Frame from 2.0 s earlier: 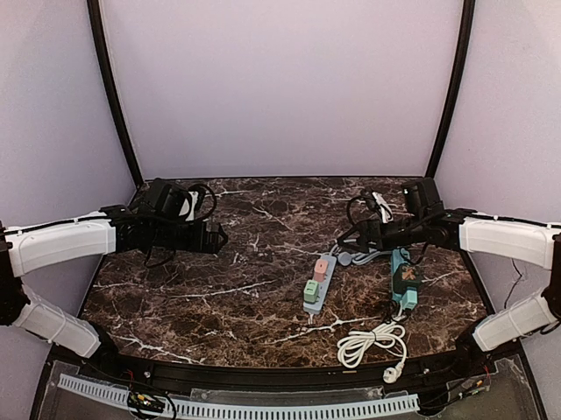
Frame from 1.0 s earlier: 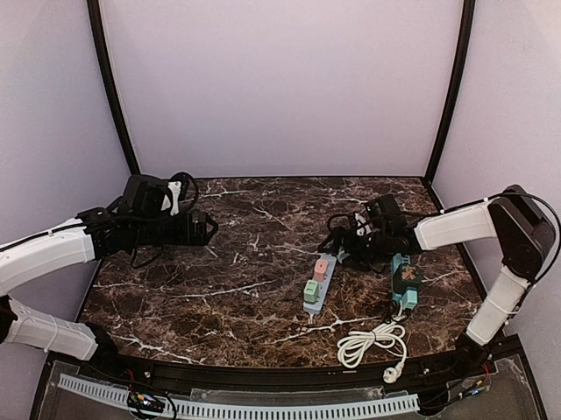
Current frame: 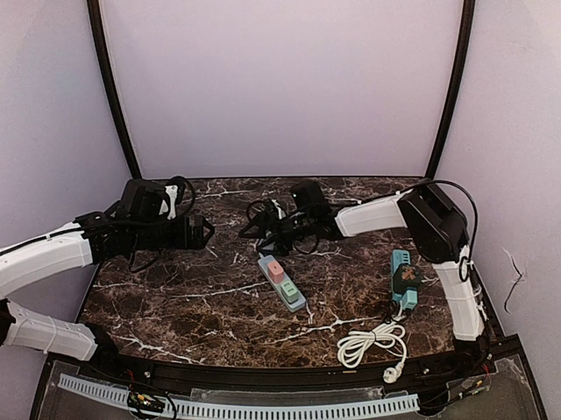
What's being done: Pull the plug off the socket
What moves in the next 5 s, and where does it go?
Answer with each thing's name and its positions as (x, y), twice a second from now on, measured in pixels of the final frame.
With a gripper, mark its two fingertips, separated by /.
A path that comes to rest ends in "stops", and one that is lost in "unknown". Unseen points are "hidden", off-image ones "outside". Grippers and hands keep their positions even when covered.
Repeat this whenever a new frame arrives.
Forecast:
light blue power strip: (281, 283) (281, 283) (281, 283) (281, 283) (279, 283) (269, 280) (263, 278) stops
pink plug: (275, 270) (275, 270) (275, 270) (275, 270) (274, 270) (264, 268) (255, 267) hidden hidden (254, 267) (253, 266)
light green plug: (289, 291) (289, 291) (289, 291) (289, 291) (288, 290) (279, 288) (273, 286) stops
robot's left gripper: (182, 231)/(214, 230) (190, 233)/(221, 234) (196, 235)/(226, 236) (202, 235)/(232, 235) (204, 233)/(233, 232) (202, 236)/(229, 236) (212, 254)/(235, 261) (232, 262)/(254, 275) (242, 262)/(259, 274) (246, 262)/(257, 270) (245, 263)/(255, 270)
robot's right gripper: (241, 236)/(258, 250) (254, 219)/(272, 226) (277, 269)/(301, 258) (279, 307)/(307, 287) (287, 307)/(307, 292) (278, 303)/(290, 292) (271, 300)/(282, 290) stops

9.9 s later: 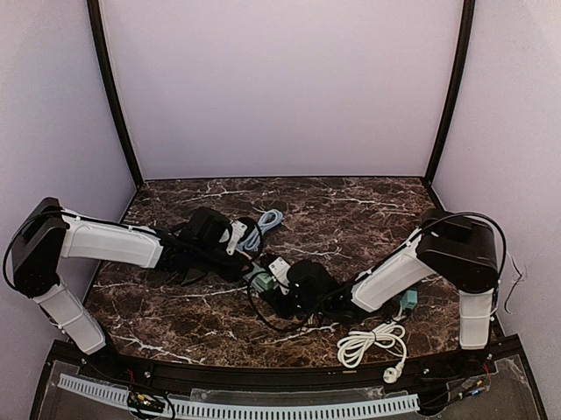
robot's left gripper: (241, 261)/(252, 267) (238, 255)/(249, 263) (239, 255)/(250, 263) (240, 257)/(251, 265) (241, 256)/(252, 264) (249, 261)/(260, 268) (251, 263)/(262, 270) (253, 263)/(263, 271) (253, 264)/(264, 271) (251, 263)/(262, 270) (248, 264)/(259, 271)
robot's right gripper: (263, 294)/(274, 284) (261, 291)/(273, 281) (262, 291)/(274, 282) (263, 293)/(274, 283) (263, 292)/(275, 283) (264, 300)/(285, 282) (265, 300)/(286, 280) (264, 296)/(283, 276) (266, 287)/(277, 276) stops

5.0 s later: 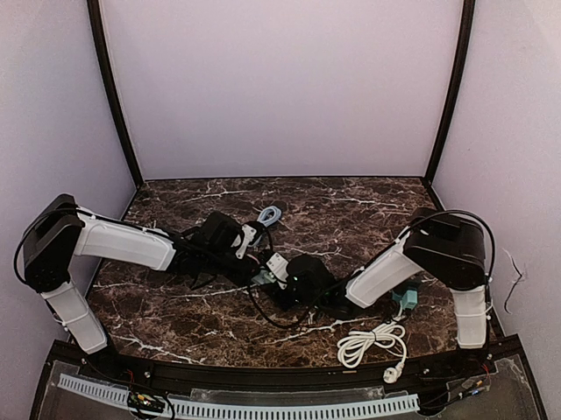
pink plug: (252, 262) (248, 260) (247, 257) (246, 246) (223, 231) (185, 213) (164, 208) (157, 219) stops
robot's left gripper: (248, 264)/(259, 271) (244, 261)/(255, 268) (243, 260)/(254, 268) (245, 249)/(256, 256) (216, 203)/(229, 205) (176, 209)/(188, 209) (161, 210)/(173, 210) (153, 222)/(164, 221) (152, 230)/(169, 229) (147, 217)/(173, 213) (178, 212)/(206, 210)
robot's right gripper: (262, 286)/(273, 276) (258, 284)/(269, 274) (257, 284)/(268, 274) (259, 283)/(270, 273) (260, 283)/(270, 273) (261, 283)/(272, 273) (261, 283)/(272, 274) (261, 283)/(272, 274) (261, 283)/(272, 274) (261, 287)/(280, 270) (275, 290)/(298, 270)

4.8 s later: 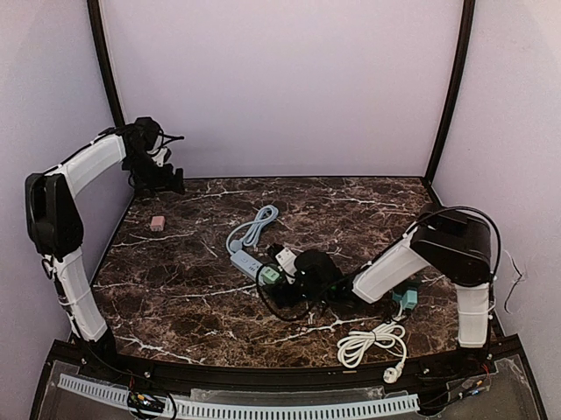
light blue power strip: (258, 272) (259, 272) (261, 273) (261, 273) (261, 275) (261, 287) (261, 296) (261, 298) stops
light green plug: (270, 276) (272, 277) (273, 277) hidden hidden (266, 294) (262, 306) stops
robot's left gripper: (157, 197)/(185, 193) (190, 218)/(217, 217) (229, 256)/(250, 266) (256, 268)/(275, 284) (269, 271)/(278, 280) (264, 294)/(269, 308) (265, 305)/(265, 320) stops
robot's right gripper: (264, 288)/(287, 268) (282, 296)/(304, 275) (295, 279)/(317, 262) (304, 260)/(324, 251) (306, 256)/(323, 249) (298, 256)/(310, 252) (271, 270)/(274, 269) (252, 284)/(252, 284) (250, 290)/(251, 291) stops

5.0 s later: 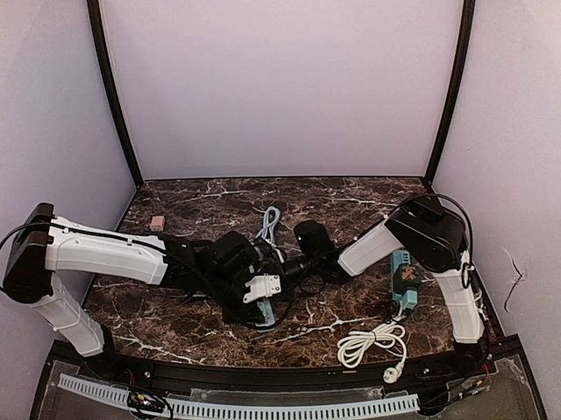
light green plug: (260, 309) (263, 306) (267, 298) (270, 292) (268, 293) (253, 265) (245, 241) (245, 237) (250, 249) (250, 255) (242, 249)
robot's left gripper: (262, 305)/(263, 319) (266, 302)/(269, 316) (257, 299)/(260, 314) (274, 290)/(279, 302) (267, 285)/(271, 298) (253, 256)/(259, 268) (238, 231)/(248, 240) (244, 231)/(255, 239) (248, 243)/(258, 250) (246, 247)/(257, 254) (242, 246)/(253, 252)
robot's right gripper: (248, 289)/(250, 290) (247, 288)/(250, 289) (246, 287)/(248, 288) (247, 287)/(250, 288) (246, 286)/(250, 287) (241, 257)/(249, 259) (261, 239)/(270, 238) (262, 249)/(274, 245) (256, 244)/(269, 239) (251, 249)/(263, 245) (249, 243)/(262, 240)

